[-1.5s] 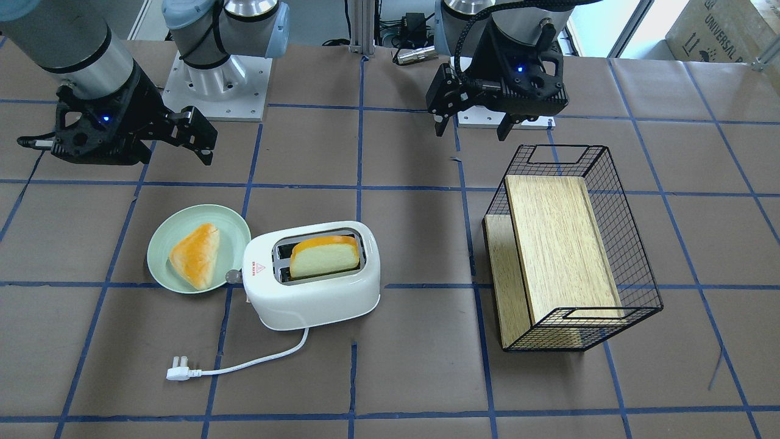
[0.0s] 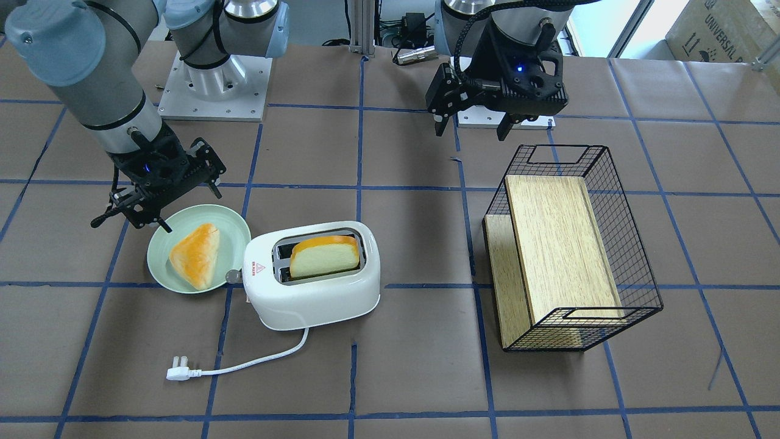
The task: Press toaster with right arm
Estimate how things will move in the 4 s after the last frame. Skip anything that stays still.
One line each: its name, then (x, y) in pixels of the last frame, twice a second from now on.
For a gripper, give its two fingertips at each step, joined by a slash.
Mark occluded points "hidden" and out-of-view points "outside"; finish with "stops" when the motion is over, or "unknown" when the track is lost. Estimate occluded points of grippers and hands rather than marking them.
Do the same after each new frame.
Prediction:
left gripper: (219, 196)/(167, 229) (222, 225)/(192, 244) (224, 253)/(216, 258) (228, 266)/(220, 270) (232, 278)/(225, 282) (233, 284)/(224, 292) (231, 285)/(219, 299) (230, 285)/(214, 306) (232, 241)/(192, 276)

